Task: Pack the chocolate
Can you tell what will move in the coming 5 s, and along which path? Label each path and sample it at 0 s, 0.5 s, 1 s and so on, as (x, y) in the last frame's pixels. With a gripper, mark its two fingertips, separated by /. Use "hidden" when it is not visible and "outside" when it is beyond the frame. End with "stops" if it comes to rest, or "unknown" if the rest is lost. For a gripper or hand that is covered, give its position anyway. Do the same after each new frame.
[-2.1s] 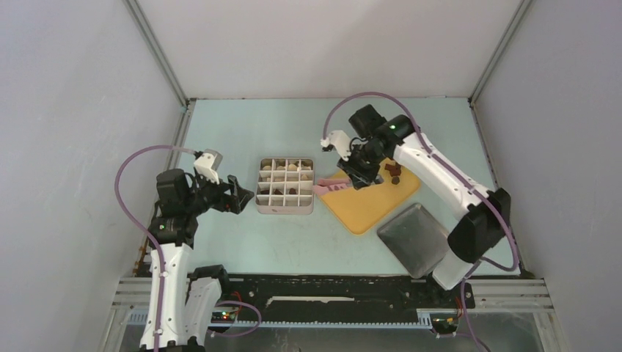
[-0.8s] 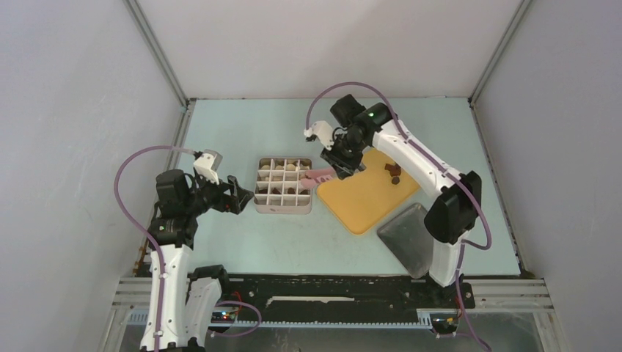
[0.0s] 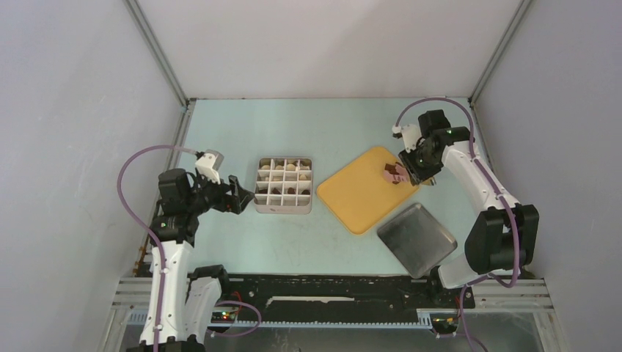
pink-tipped metal tongs: (408, 177) (410, 178) (410, 186) (414, 188) (395, 187) (342, 187) (291, 190) (290, 189) (312, 187) (392, 180) (411, 178)
round dark chocolate: (396, 180) (396, 181) (394, 182) (392, 180) (369, 180) (309, 187) (259, 200) stops
robot's right gripper: (413, 183)/(419, 179) (415, 185)/(420, 181) (416, 194)/(422, 190) (418, 194)/(424, 191) (409, 188)/(412, 186) (347, 198)/(348, 195) (300, 190)/(300, 187) (299, 193)/(300, 188) (321, 184)/(323, 179) (405, 189)/(408, 187) (417, 183)/(422, 180)

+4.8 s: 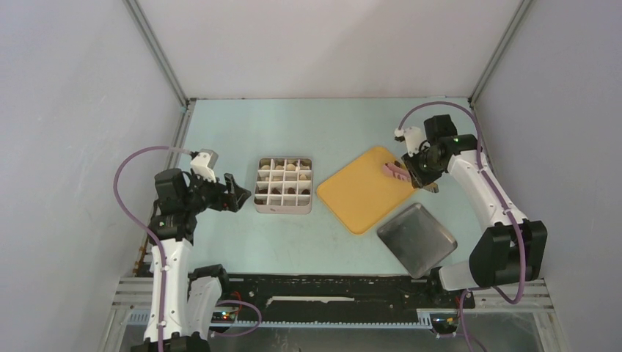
pink-tipped metal tongs: (410, 178) (412, 178) (412, 179) (412, 180) (411, 180) (399, 183) (360, 199) (325, 193) (324, 190) (370, 180) (393, 189)
brown chocolate piece: (394, 171) (393, 169) (392, 167) (391, 167) (391, 167) (375, 169) (326, 193) (291, 195) (289, 202) stops
robot's left gripper: (228, 187)/(249, 191) (228, 187)/(249, 191) (228, 187)/(249, 191) (228, 187)/(249, 191) (228, 186)/(249, 191) (228, 186)/(249, 191) (228, 186)/(249, 191) (227, 185)/(248, 191) (227, 185)/(249, 191) (237, 171)/(249, 171) (255, 160)/(263, 160)
robot's right gripper: (415, 185)/(419, 182) (418, 183)/(423, 180) (417, 185)/(421, 183) (414, 186)/(419, 183) (415, 188)/(420, 186) (416, 187)/(418, 186) (371, 205)/(372, 202) (336, 196)/(337, 193) (334, 194)/(336, 189) (380, 188)/(383, 183) (401, 199)/(405, 195)

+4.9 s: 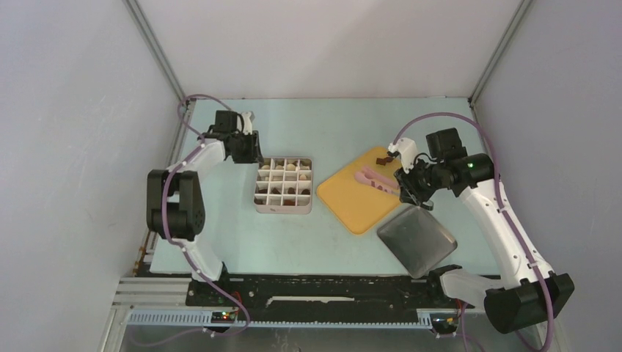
pink-tipped metal tongs: (393, 189) (392, 189) (393, 189) (395, 187) (398, 185) (402, 178) (401, 166) (401, 171) (364, 185) (345, 190) (362, 185)
dark chocolate piece: (305, 192) (304, 192) (304, 193) (305, 196) (305, 200) (302, 205) stops
brown chocolate piece: (289, 202) (288, 201) (288, 203) (287, 207) (287, 212) stops
square brown chocolate: (380, 161) (380, 161) (380, 161) (380, 161) (380, 161) (380, 161) (380, 161) (378, 161) (334, 181) (320, 192) (346, 187)
robot's left gripper: (254, 161)/(263, 161) (259, 158)/(263, 158) (260, 161)/(260, 161) (259, 153)/(259, 153) (260, 158)/(260, 158) (260, 171)/(262, 170) (257, 175)/(269, 175) (251, 155)/(264, 158) (247, 165)/(261, 169) (229, 167)/(248, 172) (227, 171)/(247, 176)
robot's right gripper: (401, 199)/(405, 195) (400, 199)/(404, 195) (399, 199)/(403, 195) (399, 199)/(403, 195) (401, 197)/(405, 193) (408, 186)/(412, 183) (407, 172)/(412, 168) (408, 178)/(412, 175) (384, 180)/(386, 177) (347, 195)/(348, 192) (378, 188)/(382, 182)

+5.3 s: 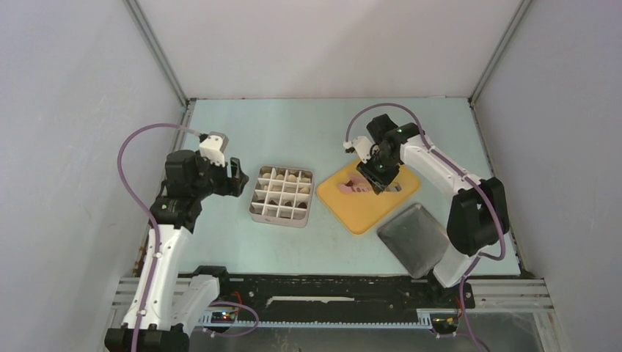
pink-tipped metal tongs: (369, 187) (364, 186) (318, 194) (299, 199) (301, 196) (313, 186) (377, 164) (396, 165) (405, 164) (384, 169) (353, 187)
square brown chocolate: (348, 184) (341, 180) (288, 197) (270, 209) stops
small brown chocolate: hidden hidden hidden hidden (388, 157) hidden hidden hidden (387, 154) (359, 159) (320, 182)
robot's right gripper: (376, 192)/(381, 186) (373, 190)/(375, 188) (324, 194)/(325, 191) (308, 202)/(309, 197) (308, 203)/(309, 196) (312, 194)/(313, 190) (388, 168)/(391, 165) (413, 171)/(417, 169) (409, 172)/(414, 170) (403, 170)/(406, 169) (352, 206)/(353, 203)

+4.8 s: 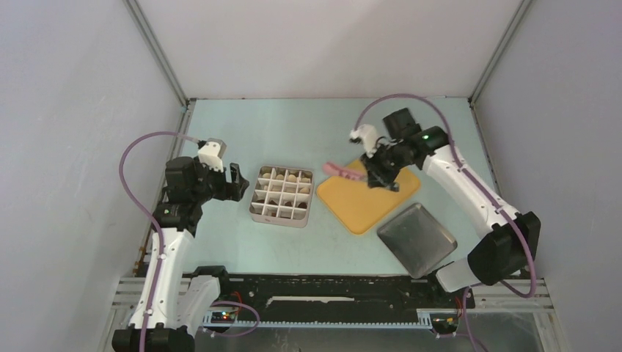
pink-tipped metal tongs: (362, 178) (339, 202) (329, 208) (355, 194) (397, 173) (432, 177) (443, 188) stops
small brown chocolate: (328, 168) (306, 202) (298, 215) stops
robot's right gripper: (370, 184)/(372, 182) (344, 217)/(345, 214) (339, 210)/(340, 207) (339, 211)/(340, 206) (389, 179)/(393, 176) (445, 186)/(451, 185) (442, 195)/(460, 195) (399, 209)/(405, 204) (386, 240)/(389, 234) (384, 248)/(385, 242) (390, 245)/(390, 245)

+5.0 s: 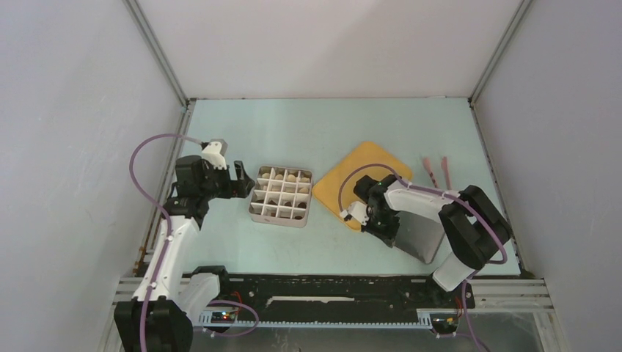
pink tin box with dividers: (281, 195) (280, 195) (280, 195) (281, 195) (281, 195) (281, 195) (280, 196) (279, 196) (274, 188) stops
tin lid with rabbit picture: (413, 230) (395, 220) (388, 230) (386, 232) (384, 234) (372, 223) (335, 209) (309, 203) (296, 199) (290, 194) (285, 189)
robot's left gripper: (231, 181)/(253, 182) (272, 183)/(288, 196) (323, 192)/(323, 214) (369, 208)/(362, 226) (369, 216)/(367, 221) (347, 208)/(347, 211) (309, 196)/(310, 198) (283, 188)/(284, 190) (268, 189)/(269, 189) (266, 184)/(267, 183) (256, 175)/(257, 174)
robot's right gripper: (389, 245)/(389, 245) (382, 228)/(382, 228) (382, 233)/(382, 233) (378, 232)/(378, 232) (380, 232)/(380, 232) (388, 216)/(389, 211) (391, 196)/(395, 190) (353, 214)/(358, 205) (333, 209)/(340, 202) (328, 207)/(335, 199) (327, 167)/(341, 153)

